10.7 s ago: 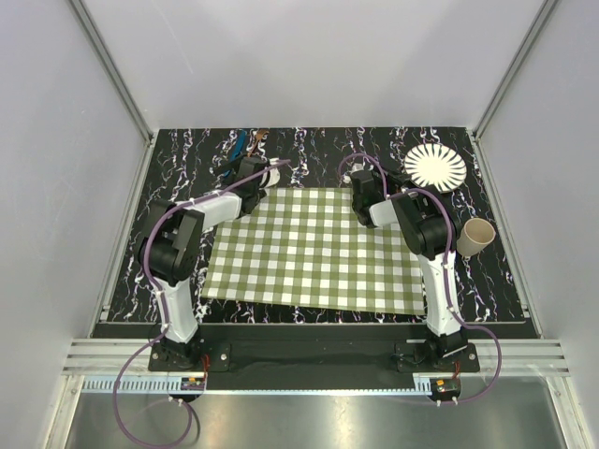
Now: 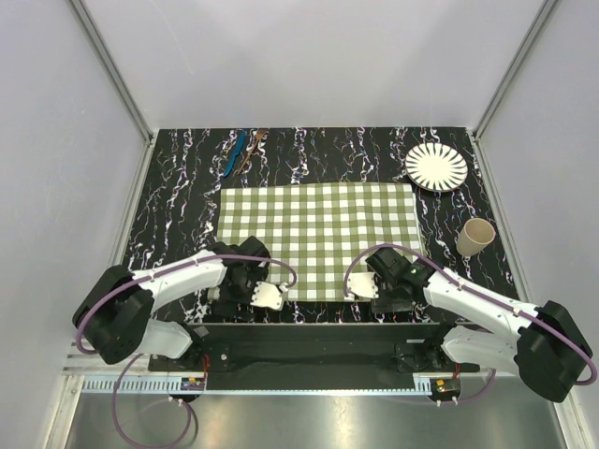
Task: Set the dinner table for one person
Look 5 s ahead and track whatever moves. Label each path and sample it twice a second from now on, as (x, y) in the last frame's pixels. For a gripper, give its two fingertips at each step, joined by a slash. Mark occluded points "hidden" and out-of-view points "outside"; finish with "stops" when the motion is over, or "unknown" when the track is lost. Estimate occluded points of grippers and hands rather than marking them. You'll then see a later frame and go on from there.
robot's left gripper: (239, 283)/(229, 313) (236, 281)/(229, 312) (233, 270)/(227, 302) (237, 256)/(232, 287) (238, 255)/(233, 286) (238, 251)/(234, 283) (233, 229)/(235, 261) (215, 201)/(225, 229) (204, 178)/(217, 205) (205, 177)/(216, 204) (232, 197)/(235, 227)
robot's right gripper: (398, 301)/(395, 275) (399, 300)/(396, 280) (399, 303)/(396, 281) (399, 297)/(398, 290) (398, 285)/(398, 285) (394, 262)/(394, 262) (394, 247)/(394, 247) (403, 215)/(403, 215) (408, 204)/(408, 203) (406, 227)/(405, 202) (400, 222)/(400, 215)

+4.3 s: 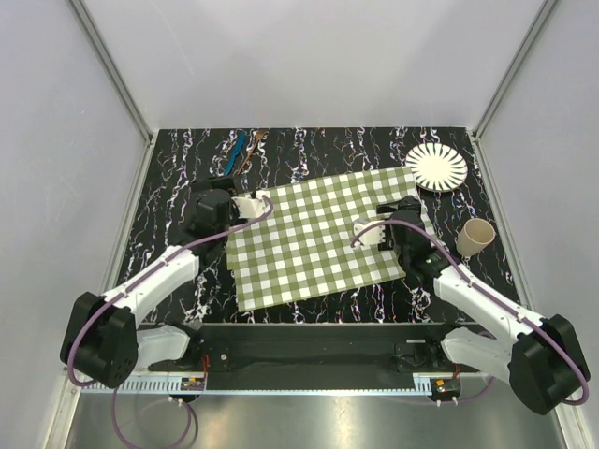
green checkered placemat: (325, 238) (323, 237) (321, 237) (320, 237) (318, 237) (316, 236) (315, 236) (313, 236) (312, 236) stops
robot's left gripper: (203, 178)/(214, 206) (219, 184)/(227, 213) (234, 202)/(236, 232) (232, 200)/(234, 231) (228, 199)/(231, 229) (224, 194)/(228, 225) (225, 189)/(229, 220) (227, 192)/(229, 222) (231, 195)/(230, 226) (232, 196)/(229, 225) (240, 169)/(237, 197)
robot's right gripper: (408, 221)/(408, 197) (402, 228)/(401, 206) (399, 227)/(399, 223) (394, 236)/(394, 236) (380, 241)/(380, 241) (357, 237)/(357, 237) (351, 247)/(351, 247) (361, 188)/(361, 187) (385, 181)/(385, 181) (394, 199)/(394, 199) (392, 201)/(398, 181)

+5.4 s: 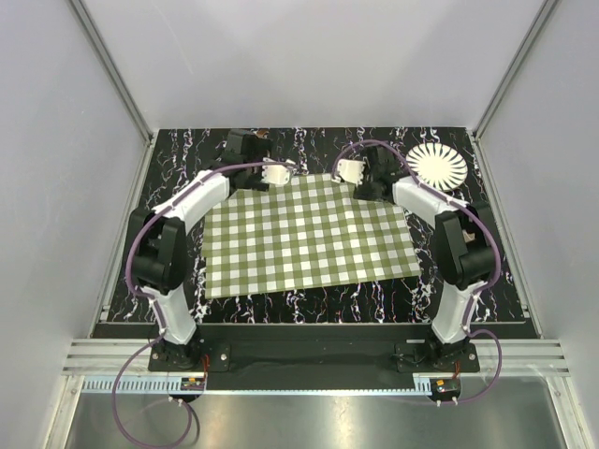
robot's left gripper: (248, 143)/(246, 173) (243, 183)/(238, 209) (233, 179)/(230, 203) (232, 189)/(229, 212) (233, 174)/(232, 198) (233, 184)/(231, 207) (234, 185)/(232, 205) (233, 193)/(233, 193) (234, 192)/(234, 192) (232, 201)/(232, 201) (237, 216)/(237, 216)
robot's right gripper: (382, 189)/(387, 161) (382, 183)/(385, 157) (381, 186)/(379, 161) (380, 194)/(378, 171) (381, 194)/(378, 171) (381, 191)/(379, 178) (381, 189)/(380, 184) (381, 191)/(381, 185) (385, 194)/(385, 194) (396, 195)/(396, 195) (405, 217)/(405, 217)

